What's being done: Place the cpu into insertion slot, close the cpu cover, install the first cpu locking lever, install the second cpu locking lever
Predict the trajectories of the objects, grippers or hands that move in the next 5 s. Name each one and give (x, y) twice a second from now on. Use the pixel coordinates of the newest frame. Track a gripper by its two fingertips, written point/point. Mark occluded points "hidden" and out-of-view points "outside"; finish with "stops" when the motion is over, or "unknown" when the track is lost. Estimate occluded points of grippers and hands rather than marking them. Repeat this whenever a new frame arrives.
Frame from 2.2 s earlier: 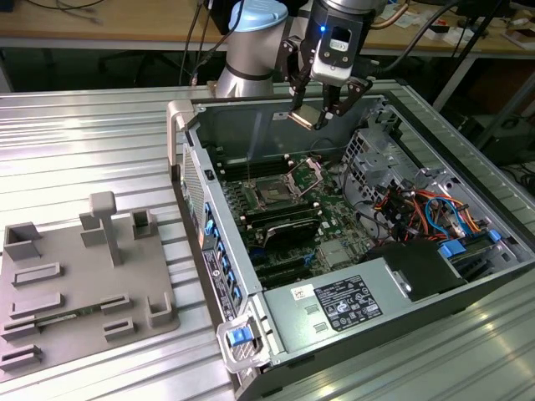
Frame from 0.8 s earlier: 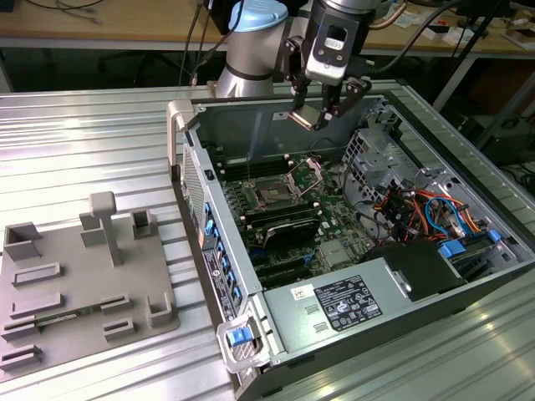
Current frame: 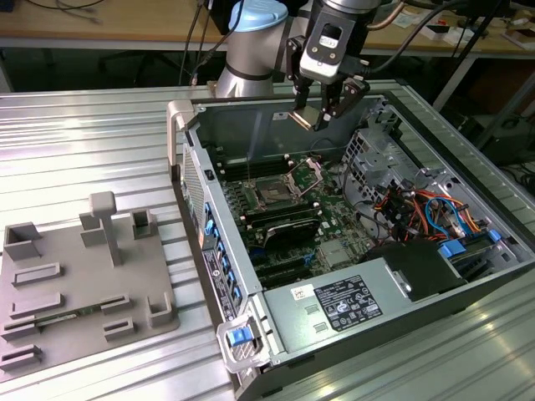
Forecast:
square CPU chip: (307, 118) (307, 118) (307, 118) (307, 118) (306, 118) (305, 118) (302, 118) (299, 118) (296, 119) stops
gripper: (321, 125)/(301, 108) (320, 124)/(301, 108) (320, 124)/(301, 108) (320, 125)/(301, 108) (320, 125)/(302, 108) (316, 126)/(298, 108) (312, 126)/(295, 109) (310, 127)/(292, 109) (308, 127)/(290, 109) stops

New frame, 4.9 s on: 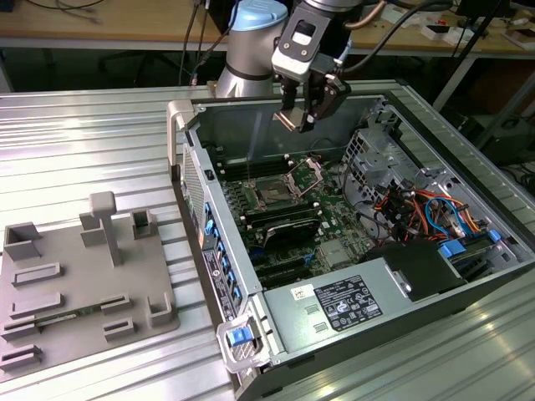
square CPU chip: (293, 119) (290, 119) (288, 119) (287, 119) (286, 121) (286, 122) (286, 124) (285, 125) stops
gripper: (306, 127)/(289, 109) (303, 127)/(286, 109) (301, 128)/(284, 110) (299, 128)/(282, 110) (299, 128)/(282, 110) (299, 129)/(282, 111) (297, 133)/(282, 115) stops

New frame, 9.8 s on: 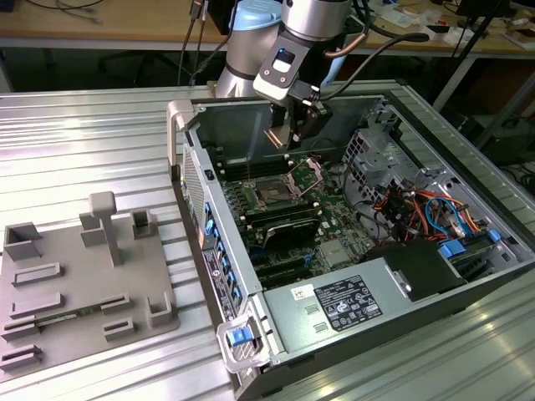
square CPU chip: (281, 136) (280, 138) (280, 140) (280, 141) (279, 141) (279, 141) (279, 142) (278, 146) (277, 151) stops
gripper: (293, 145)/(278, 126) (293, 146)/(278, 127) (292, 148)/(278, 130) (292, 149)/(277, 131) (292, 150)/(277, 132) (292, 150)/(277, 132) (292, 150)/(277, 132) (290, 154)/(276, 136) (289, 159)/(275, 141) stops

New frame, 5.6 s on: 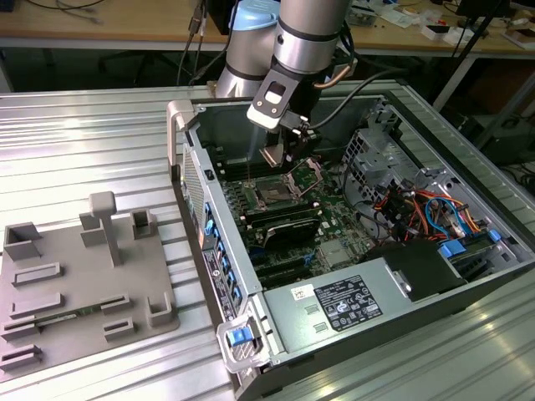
square CPU chip: (276, 155) (276, 158) (275, 161) (275, 165) (275, 168) (275, 169) (275, 169) (274, 171) stops
gripper: (287, 163)/(274, 145) (287, 164)/(274, 146) (286, 168)/(274, 150) (285, 174)/(274, 156) (286, 176)/(276, 158) (286, 176)/(276, 158) (285, 177)/(276, 159) (285, 179)/(275, 161) stops

